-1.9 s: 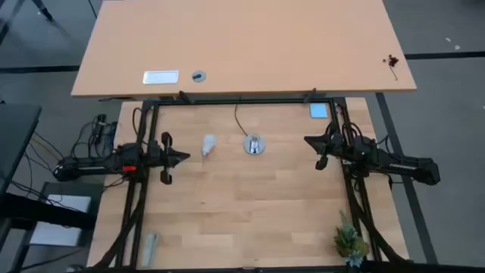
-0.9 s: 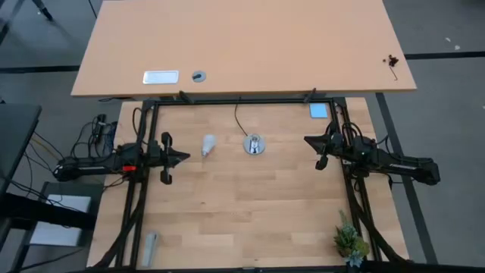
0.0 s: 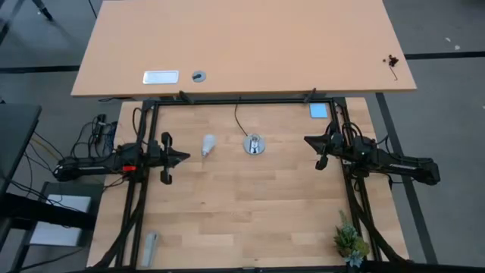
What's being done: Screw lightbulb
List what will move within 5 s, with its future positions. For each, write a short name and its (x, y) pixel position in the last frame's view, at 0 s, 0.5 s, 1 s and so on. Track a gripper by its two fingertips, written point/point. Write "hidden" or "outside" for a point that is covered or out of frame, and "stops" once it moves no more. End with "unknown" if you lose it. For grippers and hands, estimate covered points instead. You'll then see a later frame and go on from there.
robot's left gripper: (190, 156)/(190, 157) (186, 152)/(186, 152) (184, 148)/(184, 150) (190, 151)/(189, 154) (204, 149)/(204, 151) (216, 149)/(217, 152) (211, 142)/(214, 146) (208, 145)/(211, 148) (215, 148)/(217, 154) (219, 146)/(221, 151) (208, 148)/(213, 152)

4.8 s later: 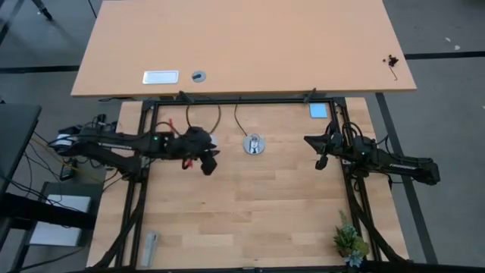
white light bulb: (208, 144) (208, 144) (208, 144) (208, 143) (209, 143) (209, 144) (211, 145) (215, 145) (219, 145) (232, 144) (247, 143)
robot's left gripper: (215, 146)/(218, 151) (207, 151)/(212, 156) (204, 151)/(213, 158) (207, 146)/(216, 152) (206, 145)/(215, 151) (203, 146)/(213, 152) (203, 149)/(213, 155) (207, 151)/(215, 156) (212, 151)/(215, 154) (224, 148)/(227, 152) (238, 146)/(240, 150)

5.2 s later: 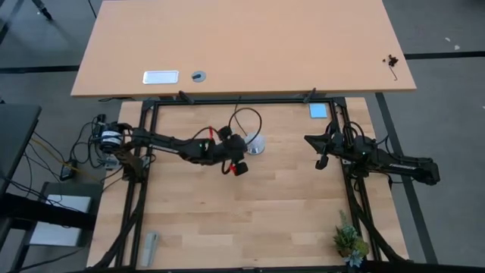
white light bulb: (252, 143) (264, 140) (268, 133) (263, 128) (260, 131) (258, 133) (258, 132) (258, 133) (257, 135) (258, 135) (260, 132)
robot's left gripper: (245, 144)/(247, 148) (260, 142)/(261, 147) (266, 133)/(267, 138) (257, 131)/(257, 135) (258, 136)/(258, 141) (258, 135)/(258, 140) (258, 134)/(257, 140) (258, 137)/(258, 142) (258, 140)/(258, 145) (257, 144)/(256, 151) (255, 142)/(254, 148)
robot's right gripper: (304, 137)/(305, 136) (304, 137)/(305, 136) (304, 137)/(305, 136) (307, 136)/(307, 134) (297, 145)/(297, 139) (275, 139)/(278, 127) (257, 139)/(260, 125) (253, 138)/(257, 126) (251, 142)/(254, 131) stops

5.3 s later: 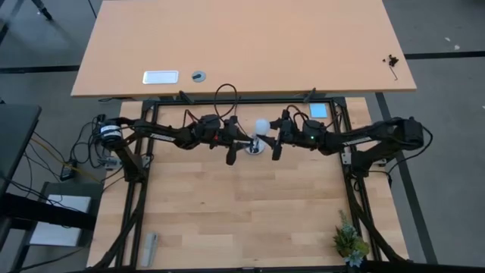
white light bulb: (261, 129) (257, 128) (254, 129) (250, 131) (252, 132) (252, 132) (252, 133) stops
robot's left gripper: (253, 139)/(253, 144) (247, 137)/(247, 137) (243, 135)/(243, 135) (243, 134)/(243, 134) (248, 117)/(248, 117) (248, 122)/(248, 122) (250, 126)/(250, 126) stops
robot's right gripper: (256, 134)/(259, 124) (251, 132)/(255, 123) (249, 134)/(253, 127) (247, 138)/(251, 131) (249, 139)/(252, 132) (248, 139)/(252, 132) (247, 138)/(250, 131) (246, 137)/(251, 128) (247, 138)/(253, 127) (251, 138)/(257, 125) (254, 139)/(259, 127)

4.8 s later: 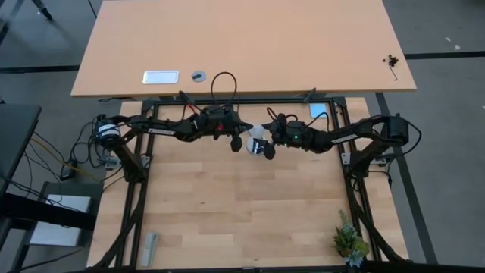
robot's left gripper: (252, 126)/(252, 126) (253, 128)/(253, 128) (252, 124)/(252, 124) (244, 129)/(244, 129) (248, 128)/(248, 128) (244, 132)/(244, 132) (246, 130)/(246, 130) (246, 130)/(246, 130) (246, 130)/(246, 130) (245, 128)/(245, 128) (239, 128)/(239, 128)
robot's right gripper: (254, 138)/(259, 126) (257, 142)/(261, 131) (256, 142)/(261, 131) (256, 142)/(261, 131) (260, 138)/(264, 128) (261, 132)/(263, 126) (264, 131)/(264, 130) (265, 142)/(265, 141) (259, 143)/(260, 142) (259, 144)/(259, 143) (261, 137)/(261, 136)

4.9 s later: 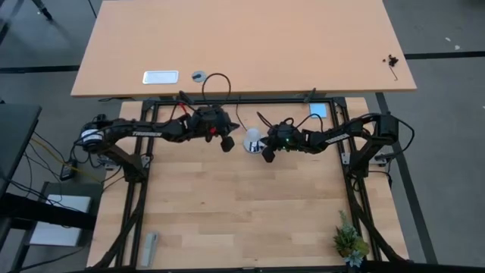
white light bulb: (253, 136) (252, 137) (252, 148) (263, 184) (270, 180) (274, 177) (276, 175) (275, 171) (273, 162) hidden hidden
robot's left gripper: (239, 126)/(239, 126) (238, 140)/(238, 140) (243, 148)/(243, 148) (244, 147)/(244, 147) (242, 156)/(242, 156) (242, 158)/(242, 158) (242, 157)/(242, 157) (242, 156)/(242, 156) (236, 144)/(236, 144) (238, 142)/(238, 142) (246, 154)/(246, 157)
robot's right gripper: (260, 140)/(261, 139) (258, 136)/(258, 135) (256, 139)/(256, 139) (257, 142)/(258, 141) (266, 170)/(268, 164) (275, 176)/(280, 164) (275, 178)/(279, 165) (275, 181)/(277, 169) (269, 160)/(271, 145) (266, 144)/(265, 129) (266, 151)/(265, 136)

